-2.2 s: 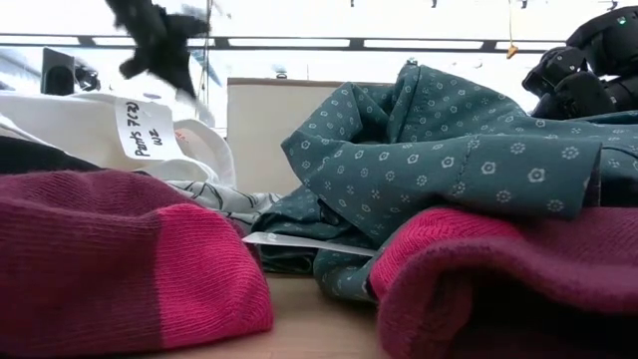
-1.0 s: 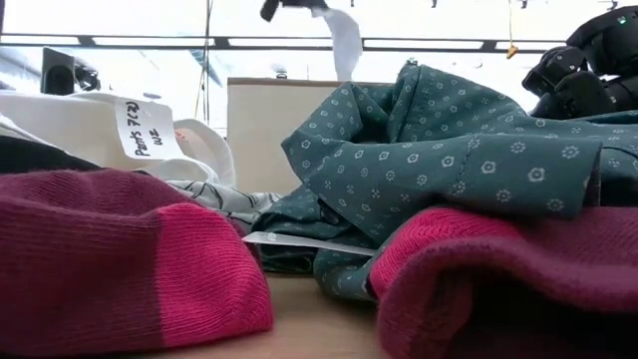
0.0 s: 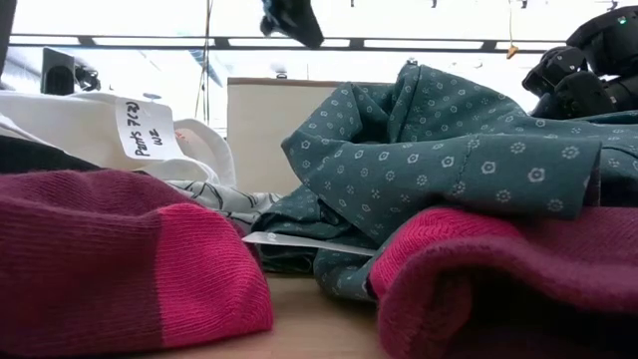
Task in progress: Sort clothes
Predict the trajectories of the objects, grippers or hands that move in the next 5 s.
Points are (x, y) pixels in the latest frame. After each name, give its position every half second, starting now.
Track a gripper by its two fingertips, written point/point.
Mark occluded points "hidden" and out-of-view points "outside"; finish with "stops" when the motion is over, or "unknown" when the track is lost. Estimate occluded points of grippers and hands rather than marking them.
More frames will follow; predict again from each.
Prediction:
white pants with label: (112, 148) (112, 148) (112, 148) (112, 148) (115, 152) (112, 134) (138, 95) (207, 73) (284, 58) hidden hidden
robot's left gripper: (315, 48)/(320, 44) (263, 52)/(266, 47) (209, 53)/(209, 41) (175, 64)/(170, 49) (164, 144)/(158, 139) (148, 132)/(148, 132) (185, 7)/(185, 7) outside outside (321, 52)/(322, 51) (293, 45)/(294, 41)

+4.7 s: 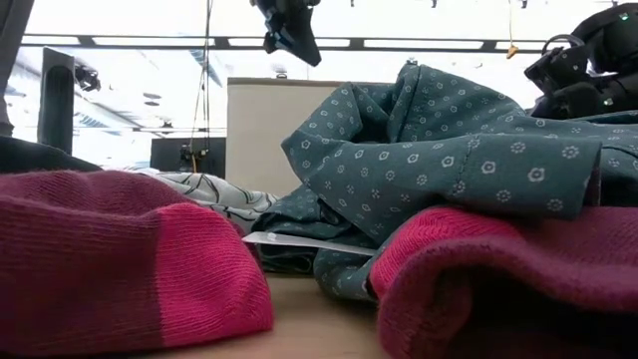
light blue garment: hidden hidden hidden hidden hidden hidden hidden hidden (480, 80) (441, 62) (403, 69)
robot's left gripper: (314, 64)/(317, 61) (267, 30)/(268, 25) (191, 89)/(192, 84) (180, 117)/(180, 111) (179, 117)/(180, 112) (179, 118)/(180, 112) (180, 118)/(180, 112) (192, 130)/(192, 126) (190, 139)/(188, 134) (188, 135)/(185, 130) (188, 160)/(185, 156)
robot's right gripper: (484, 142)/(475, 144) (482, 138)/(476, 148) (494, 139)/(489, 146) (498, 49)/(498, 66) (545, 100)/(558, 106) (515, 127)/(536, 129) (525, 182)/(551, 183) (505, 180)/(506, 180) (475, 47)/(476, 47) outside outside

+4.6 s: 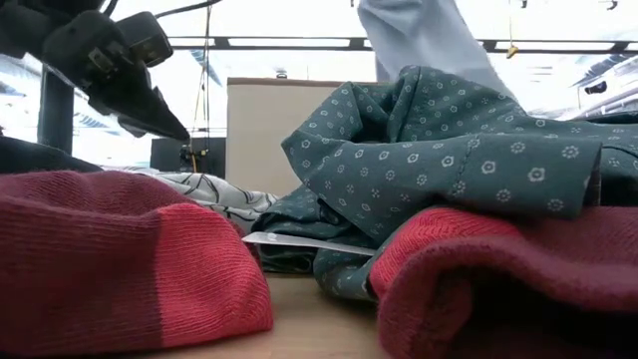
light blue garment: (431, 58) (396, 71) (361, 85) (367, 94) (367, 94) (367, 94) (367, 94) (367, 94) (367, 94) (375, 87) (386, 59)
robot's left gripper: (187, 138)/(184, 134) (189, 159)/(185, 155) (189, 157)/(186, 153) (190, 157)/(186, 153) (190, 157)/(186, 153) (190, 156)/(186, 152) (192, 151)/(189, 147) (194, 148)/(191, 143) (194, 148)/(191, 143) (194, 148)/(191, 144) (197, 142)/(193, 137)
robot's right gripper: outside outside (318, 83)/(320, 84) (305, 175)/(319, 179) (322, 74)/(337, 86) (396, 17)/(411, 28) (472, 47)/(487, 54) (502, 154)/(510, 156) (469, 194)/(476, 195) (443, 115)/(444, 115) outside

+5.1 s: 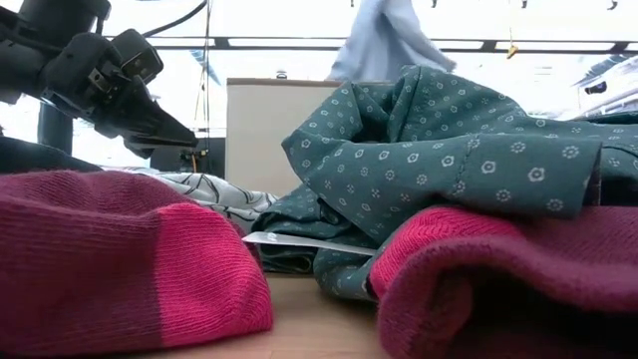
light blue garment: (389, 52) (361, 68) (332, 84) (304, 100) hidden hidden hidden hidden hidden hidden hidden
robot's right gripper: outside outside (308, 13)/(308, 13) (333, 101)/(336, 103) (319, 131)/(331, 140) (315, 78)/(325, 89) (329, 46)/(336, 55) (340, 120)/(343, 122) (334, 200)/(335, 200) (333, 128)/(334, 129) (361, 106)/(362, 106)

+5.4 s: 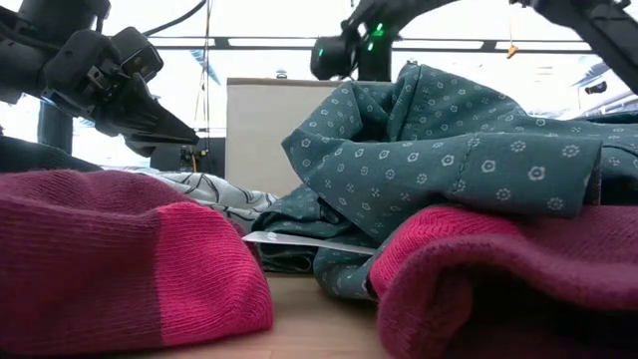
white leaf-patterned garment: (199, 204) (199, 204) (199, 204) (199, 204) (199, 204) (199, 204) (193, 200) (166, 172) (182, 122) (241, 91) (278, 50)
robot's left gripper: (197, 140)/(194, 135) (197, 140)/(194, 135) (197, 140)/(194, 135) (197, 140)/(193, 135) (195, 140)/(192, 134) (153, 126)/(149, 118) (128, 197)/(125, 196) (161, 82)/(160, 82) outside outside outside
robot's right gripper: (374, 168)/(375, 167) (374, 199)/(374, 198) (346, 104)/(349, 106) (371, 46)/(378, 54) (442, 50)/(449, 57) (497, 83)/(502, 95) (506, 104)/(510, 115) (506, 102)/(509, 114) stops

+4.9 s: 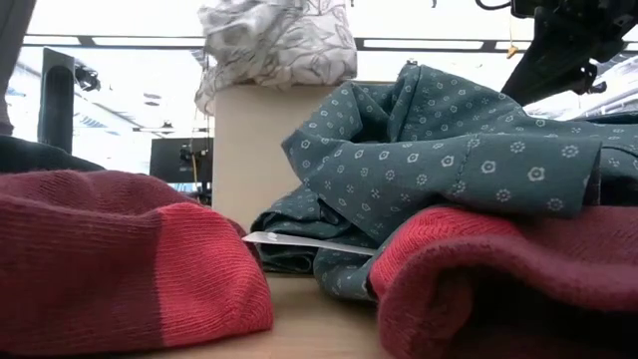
white leaf-patterned garment: (278, 48) (279, 57) (279, 67) (279, 71) (279, 70) hidden hidden hidden hidden hidden hidden
robot's left gripper: outside (334, 8)/(334, 8) (347, 126)/(349, 126) (342, 99)/(345, 99) (311, 76)/(313, 71) (300, 176)/(305, 172) (306, 170)/(310, 166) (290, 35)/(291, 27) outside (192, 50)/(187, 39) (181, 88)/(175, 78)
robot's right gripper: (503, 101)/(505, 112) (506, 112)/(508, 121) (502, 107)/(504, 117) (502, 107)/(504, 117) (502, 107)/(504, 117) (501, 106)/(503, 116) (501, 106)/(503, 116) (502, 107)/(504, 117) (498, 101)/(500, 112) (491, 92)/(486, 108) (476, 193)/(469, 197)

